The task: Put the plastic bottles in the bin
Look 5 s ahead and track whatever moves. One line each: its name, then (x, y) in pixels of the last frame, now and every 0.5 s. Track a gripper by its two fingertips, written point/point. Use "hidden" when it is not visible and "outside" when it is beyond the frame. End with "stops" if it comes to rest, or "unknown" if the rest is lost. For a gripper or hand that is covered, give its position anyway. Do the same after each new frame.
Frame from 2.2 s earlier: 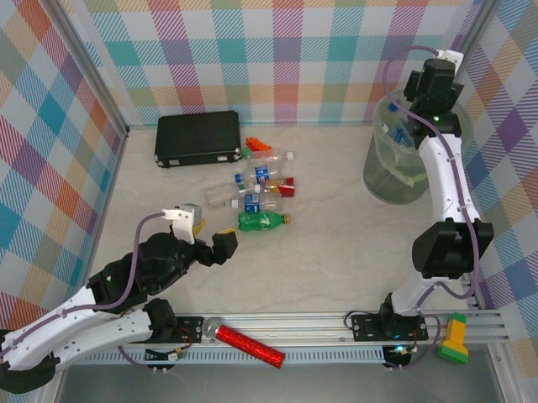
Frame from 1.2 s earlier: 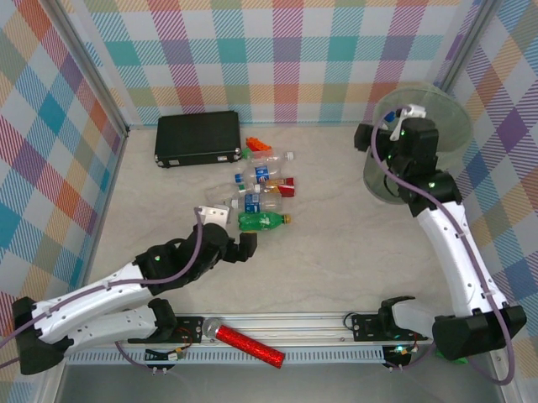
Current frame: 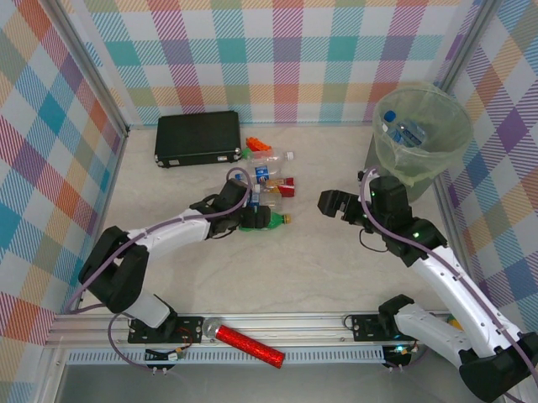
green bottle with yellow cap: (262, 221) (265, 222) (267, 221) (268, 220) (268, 221) (268, 222) (271, 224) (276, 228) (275, 228) (278, 227) (286, 219)
robot's left gripper: (236, 213)/(264, 214) (242, 210)/(269, 212) (247, 221)/(273, 223) (253, 227)/(279, 234) (251, 216)/(277, 225) (249, 209)/(275, 218) (250, 218)/(276, 226) (258, 231)/(281, 240) (262, 232)/(281, 239) (264, 234)/(280, 241) (273, 229)/(287, 236)

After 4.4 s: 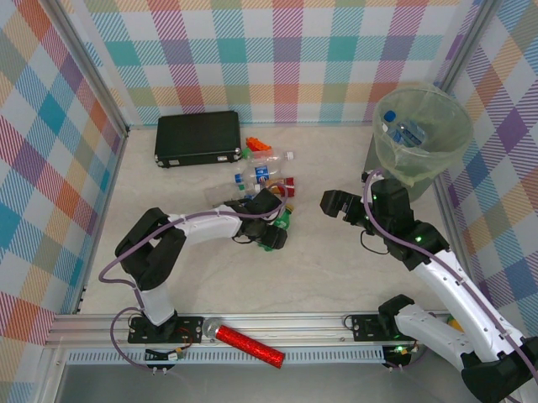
green bottle with yellow cap: (276, 228) (285, 221) (292, 215) (293, 215) (294, 216) (294, 216) (297, 209) (335, 164) (389, 129) hidden hidden
robot's left gripper: (264, 234)/(280, 241) (270, 232)/(284, 239) (278, 225)/(292, 234) (280, 227)/(294, 237) (280, 227)/(294, 237) (279, 227)/(293, 237) (271, 219)/(298, 237) (251, 208)/(280, 225) (244, 217)/(272, 233) (241, 225)/(267, 241) (230, 226)/(257, 242)
robot's right gripper: (324, 197)/(351, 204) (321, 200)/(341, 205) (310, 200)/(322, 204) (302, 192)/(312, 197) (302, 192)/(309, 196) (301, 194)/(307, 197) (307, 182)/(313, 184) (348, 135)/(356, 136) (400, 93)/(412, 93) (450, 84)/(462, 84) (442, 84)/(463, 86)

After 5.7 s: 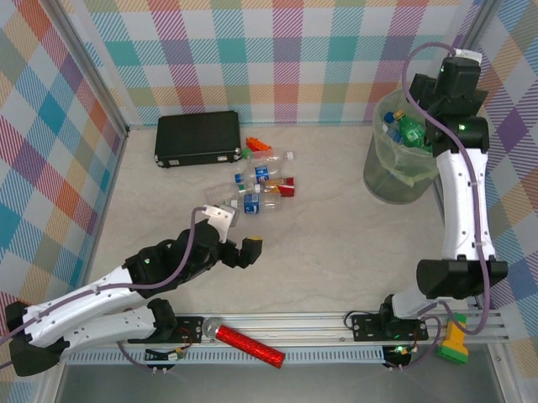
blue-label water bottle with white cap: (257, 202) (257, 202) (257, 202) (260, 204) (265, 210) (272, 220) (272, 216) (274, 214) (276, 214) (277, 214) (281, 219)
robot's left gripper: (229, 225)/(258, 239) (228, 221)/(259, 225) (231, 199)/(260, 197) (243, 192)/(269, 191) (250, 208)/(273, 207) (258, 220)/(281, 222) (253, 229)/(276, 235) (257, 226)/(281, 233) (255, 219)/(279, 227) (256, 225)/(276, 232) (262, 231)/(276, 237)
robot's right gripper: (425, 83)/(466, 93) (376, 132)/(413, 141) (343, 174)/(373, 181) (331, 188)/(359, 193) stops

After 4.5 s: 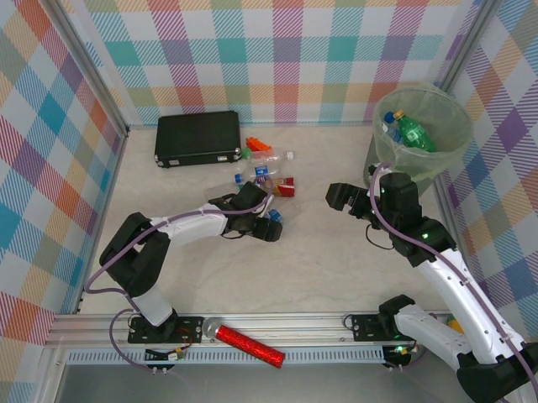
blue-label water bottle with white cap: (277, 214) (281, 219) (281, 217) (281, 216) (293, 206) (296, 205) (297, 206) (298, 207) (302, 208) (312, 201) (356, 161)
robot's left gripper: (256, 225)/(276, 232) (262, 231)/(276, 236) (263, 236)/(276, 241) (266, 237)/(272, 239) (277, 227)/(283, 231) (280, 227)/(286, 231) (280, 229)/(286, 233) (280, 229)/(286, 234) (283, 231)/(288, 236) (272, 220)/(297, 241) (256, 214)/(283, 234)
robot's right gripper: (330, 190)/(357, 196) (330, 189)/(357, 196) (330, 190)/(357, 197) (328, 190)/(354, 197) (311, 189)/(332, 196) (303, 186)/(319, 196) (300, 188)/(313, 198) (300, 188)/(312, 198) (302, 189)/(314, 198) (311, 182)/(323, 188) (363, 135)/(381, 142)

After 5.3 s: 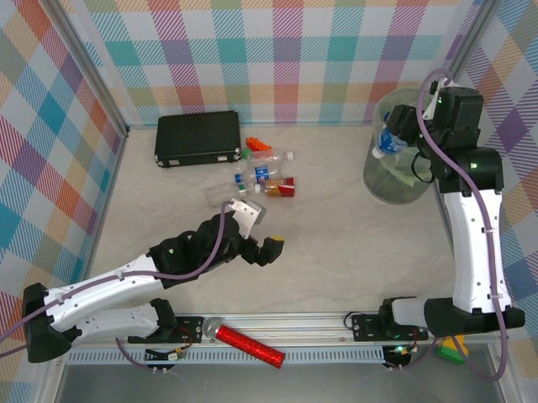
blue-label water bottle with white cap: (393, 138) (431, 124) (420, 132) (409, 139) (409, 141) (409, 143) stops
clear bottle with green neck band: (228, 194) (228, 194) (228, 194) (228, 194) (228, 194) (228, 195) (230, 199) (232, 203) (234, 206) stops
robot's left gripper: (254, 220)/(281, 238) (249, 226)/(274, 245) (243, 226)/(269, 244) (244, 226)/(269, 244) (242, 227)/(270, 241) (222, 207)/(253, 208) (211, 184)/(239, 178) (212, 186)/(237, 179) (224, 198)/(249, 192) (224, 209)/(252, 208) (228, 214)/(255, 211)
robot's right gripper: (399, 114)/(421, 122) (436, 98)/(461, 105) (425, 116)/(451, 121) (422, 116)/(458, 125) (418, 113)/(456, 125) (379, 139)/(413, 151) (323, 179)/(353, 182) (310, 192)/(339, 193) stops

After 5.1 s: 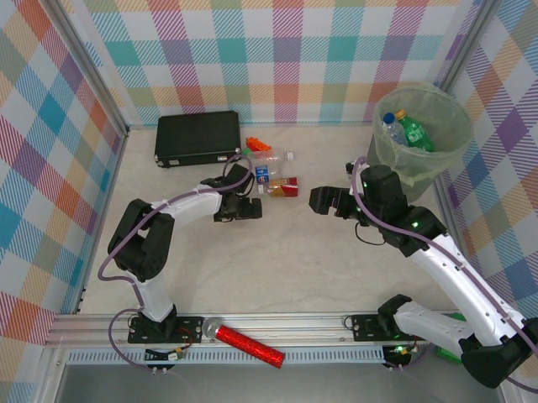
clear bottle with green neck band: (238, 204) (238, 204) (240, 204) (244, 200) (260, 191) (270, 197) (277, 201) (280, 199) (300, 191) (346, 174) (391, 157)
robot's left gripper: (227, 215)/(254, 213) (227, 214)/(251, 213) (227, 216)/(248, 217) (232, 215)/(248, 216) (253, 204)/(268, 209) (263, 211)/(278, 220) (265, 212)/(280, 221) (266, 213)/(281, 222) (255, 203)/(283, 219) (241, 209)/(270, 223) (241, 216)/(268, 229)
robot's right gripper: (312, 195)/(341, 197) (312, 196)/(340, 198) (311, 196)/(339, 198) (310, 195)/(337, 197) (296, 187)/(313, 189) (277, 175)/(289, 178) (277, 178)/(288, 181) (277, 181)/(286, 183) (305, 159)/(314, 161) (386, 113)/(401, 115) (434, 84)/(451, 84)

